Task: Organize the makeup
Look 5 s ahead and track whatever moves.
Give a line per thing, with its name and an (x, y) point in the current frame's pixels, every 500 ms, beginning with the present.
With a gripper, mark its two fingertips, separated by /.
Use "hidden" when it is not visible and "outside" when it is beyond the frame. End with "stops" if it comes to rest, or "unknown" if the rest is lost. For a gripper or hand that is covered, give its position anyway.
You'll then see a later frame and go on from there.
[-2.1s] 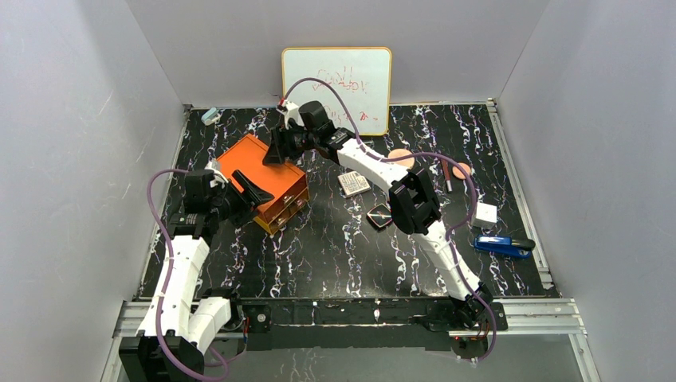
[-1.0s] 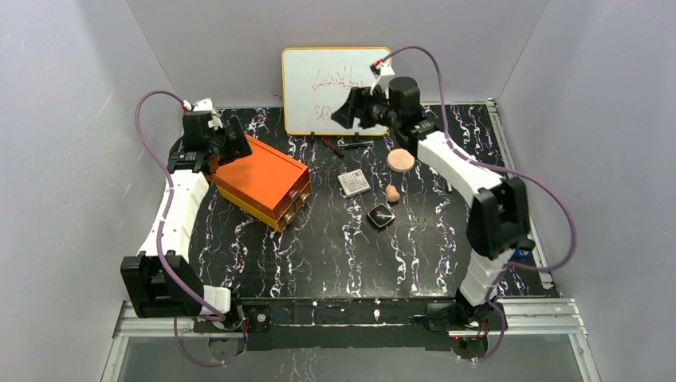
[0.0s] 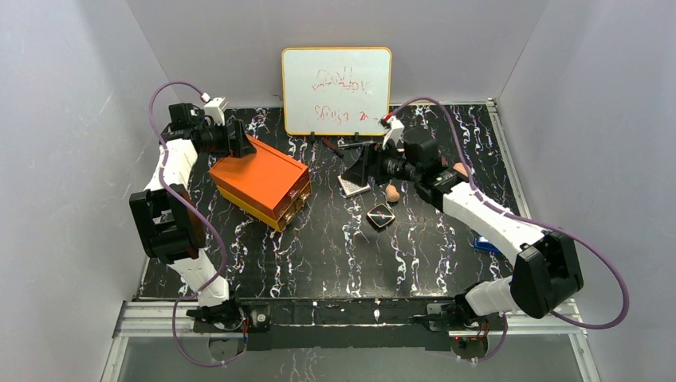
clear plastic drawer: (276, 188) (276, 188) (276, 188) (276, 188) (275, 188) (274, 187) (279, 189) (289, 193) (295, 195) (297, 195) (302, 198)
robot's left gripper: (234, 148)/(256, 149) (238, 153)/(258, 152) (238, 152)/(258, 152) (237, 152)/(257, 152) (237, 152)/(257, 152) (235, 152)/(256, 151) (235, 152)/(256, 151) (236, 152)/(256, 152) (230, 152)/(252, 151) (220, 151)/(244, 148) (220, 151)/(244, 148)
robot's right gripper: (342, 174)/(359, 170) (312, 193)/(325, 194) (290, 188)/(301, 189) (290, 193)/(300, 194) (289, 193)/(297, 194) (288, 193)/(293, 193) (295, 195)/(301, 196) (309, 199)/(314, 199) (313, 198)/(318, 198) (316, 200)/(321, 200) (323, 204)/(328, 203)

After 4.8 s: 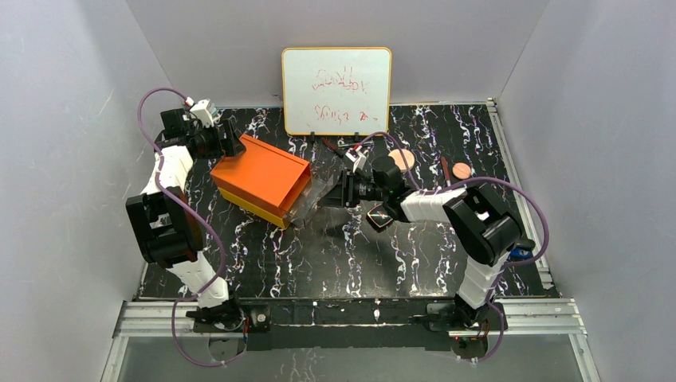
clear plastic drawer: (300, 196) (305, 199) (318, 204) stops
robot's right gripper: (319, 202)/(324, 202) (326, 205)/(331, 204) (339, 207)/(353, 203) (372, 201)/(395, 198) (362, 173)/(386, 172) (341, 167)/(363, 164) (328, 167)/(351, 160) (344, 176)/(367, 168) (344, 180)/(368, 172) (346, 184)/(370, 177) (346, 185)/(370, 177)

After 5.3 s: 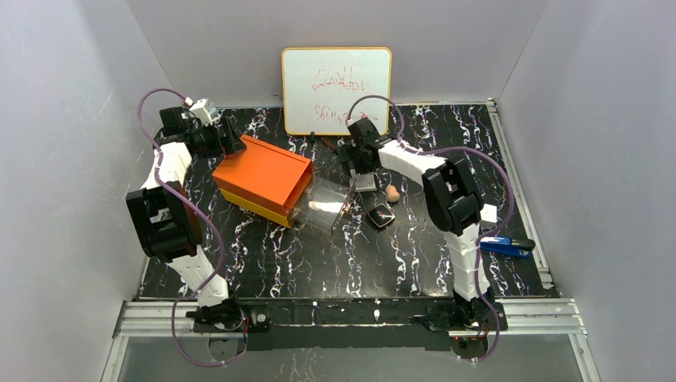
flat square makeup palette: (363, 180) (363, 179) (364, 179) (366, 180) (366, 179) (365, 174) (376, 153) (365, 129) (334, 150) (316, 184) (325, 193)
robot's right gripper: (349, 176)/(374, 169) (360, 146)/(386, 143) (346, 164)/(371, 158) (355, 179)/(381, 181) (355, 178)/(377, 180) (354, 173)/(376, 174) (367, 151)/(389, 155) (359, 125)/(383, 121) (326, 155)/(341, 144) (304, 194)/(319, 177) (320, 198)/(336, 181)

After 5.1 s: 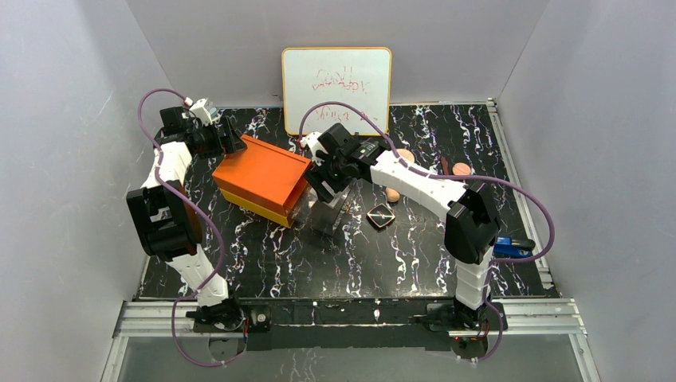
robot's right gripper: (321, 198)/(337, 181) (319, 195)/(335, 177) (315, 195)/(333, 174) (365, 134)/(393, 125) (469, 159)/(498, 172) (475, 201)/(499, 221) (470, 198)/(492, 218) (474, 195)/(497, 215) (478, 194)/(501, 213) (472, 199)/(494, 219) (475, 194)/(496, 213)

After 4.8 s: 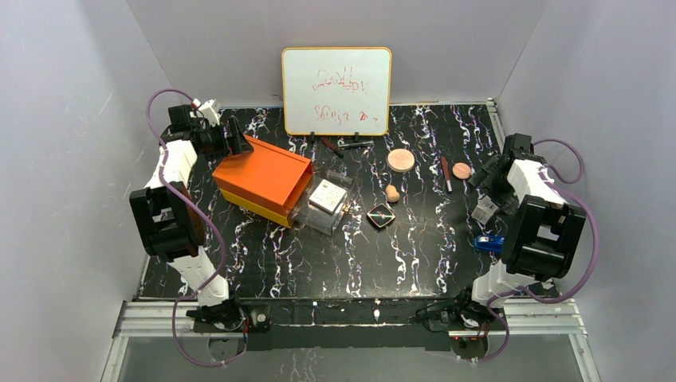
small white box: (485, 209) (480, 207) (445, 164) (375, 145) (309, 180) hidden hidden hidden hidden hidden hidden
robot's right gripper: (474, 193)/(497, 212) (478, 201)/(489, 211) (451, 171)/(466, 178) (348, 141)/(365, 139) (301, 179)/(315, 171) (305, 191)/(318, 179) (327, 196)/(336, 183) (325, 192)/(334, 180) (321, 194)/(334, 176) (322, 185)/(340, 167) (320, 179)/(338, 163)

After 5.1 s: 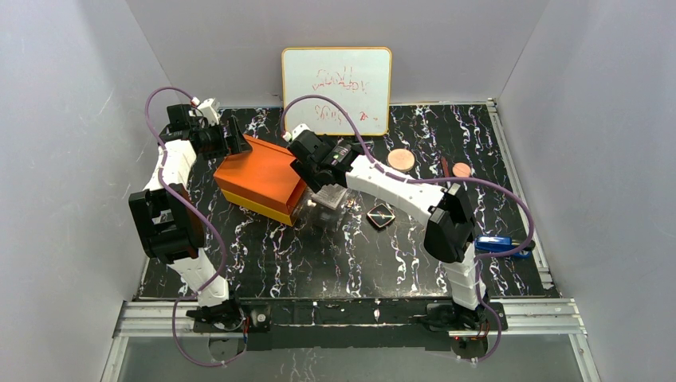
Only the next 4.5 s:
flat square makeup palette: (330, 194) (330, 193) (330, 194) (331, 194) (332, 193) (337, 189) (336, 187) stops
robot's right gripper: (319, 180)/(338, 164) (327, 182)/(346, 168) (330, 179)/(344, 169) (325, 179)/(339, 168) (323, 184)/(335, 171) (324, 198)/(331, 184) (328, 185)/(334, 173) (322, 180)/(333, 159) (313, 179)/(329, 158) (335, 140)/(363, 132)

